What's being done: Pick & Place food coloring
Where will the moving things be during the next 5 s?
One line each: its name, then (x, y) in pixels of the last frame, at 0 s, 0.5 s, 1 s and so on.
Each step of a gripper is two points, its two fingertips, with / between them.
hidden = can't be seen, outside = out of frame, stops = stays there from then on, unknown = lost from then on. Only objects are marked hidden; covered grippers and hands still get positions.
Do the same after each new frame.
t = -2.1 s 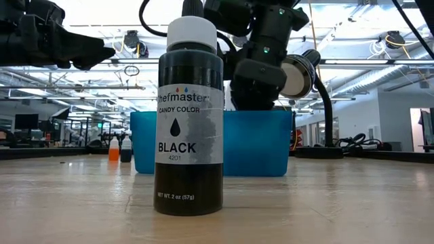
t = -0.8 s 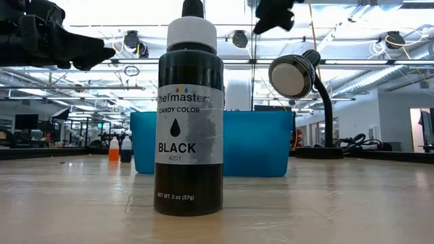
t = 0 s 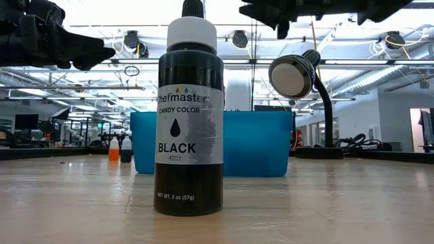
robot's right gripper: (239, 9)/(240, 19) (232, 8)/(237, 14) (219, 102)/(222, 102) (215, 142)/(219, 141) (215, 164)/(218, 163) (214, 165)/(217, 163) (216, 163)/(216, 163) (214, 106)/(215, 106) (209, 100)/(208, 100) (209, 151)/(208, 150) (207, 167)/(206, 166)

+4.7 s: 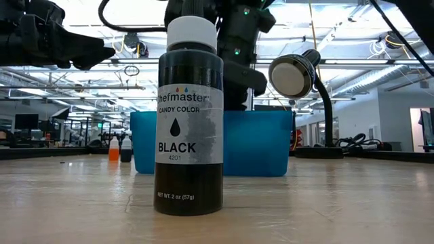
robot's left gripper: (117, 51)/(107, 44) (117, 51)/(107, 44) (117, 51)/(107, 44) (117, 51)/(107, 44) (117, 51)/(107, 43) (117, 51)/(107, 43) (117, 51)/(107, 44) (117, 51)/(107, 44) (117, 52)/(106, 42) (117, 54)/(106, 39) (118, 66)/(113, 50)
robot's right gripper: (208, 166)/(207, 165) (208, 171)/(207, 169) (210, 175)/(209, 173) (212, 103)/(212, 104) (245, 6)/(243, 13) (285, 51)/(282, 53) (307, 65)/(306, 69) (314, 77)/(314, 80) (314, 87)/(314, 89) stops

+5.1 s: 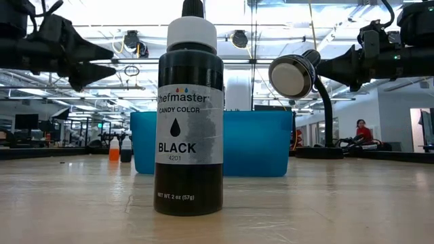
small orange food coloring bottle: (114, 149) (114, 149) (114, 149) (114, 149) (114, 149) (114, 149) (117, 136) (122, 115) hidden hidden hidden
robot's left gripper: (118, 70)/(116, 55) (118, 75)/(125, 62) (114, 110)/(125, 107) (110, 141)/(121, 145) (115, 153)/(123, 159) (117, 153)/(123, 158) (120, 154)/(121, 155) (148, 95)/(149, 94) (181, 111)/(181, 112) (182, 147)/(181, 148) (184, 159)/(183, 161)

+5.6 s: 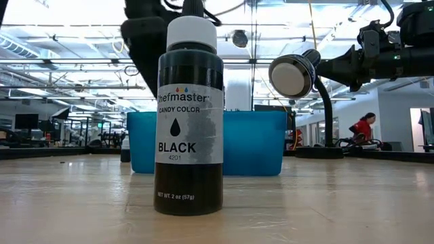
blue plastic bin: (207, 143) (207, 143) (207, 143) (207, 143) (207, 143) (207, 143) (207, 143) (207, 143) (207, 143) (203, 143) (188, 143)
robot's left gripper: (165, 104)/(163, 103) (126, 122)/(126, 125) (134, 145)/(136, 147) (136, 154)/(138, 156) (133, 157)/(135, 160) (131, 158)/(133, 160) (137, 157)/(137, 158) (148, 138)/(148, 138) (178, 94)/(177, 92) (166, 140)/(164, 140) (166, 165)/(165, 167)

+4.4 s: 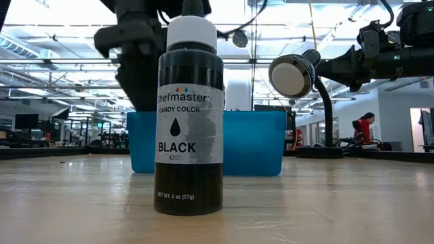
blue plastic bin: (207, 143) (188, 143) stops
robot's left gripper: (165, 134)/(163, 133) (166, 165)/(165, 166) (165, 164)/(162, 166) (174, 138)/(170, 137) (161, 108)/(157, 110) (154, 90)/(156, 91) (154, 126)/(160, 127) (152, 149)/(157, 152) (152, 152)/(156, 155) (153, 153)/(155, 154) (163, 114)/(164, 114)

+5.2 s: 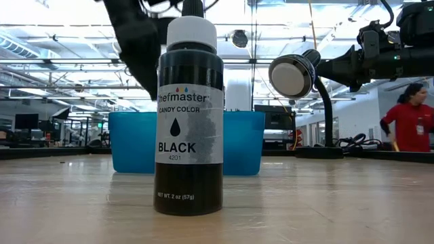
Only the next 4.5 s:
robot's left gripper: (162, 100)/(162, 99) (156, 98)/(155, 98) (181, 127)/(181, 128) (187, 141)/(187, 141) (189, 147)/(189, 148) (186, 159)/(185, 160) (188, 158)/(188, 159) (200, 132)/(199, 131) (176, 92)/(176, 93) (161, 131)/(160, 134)

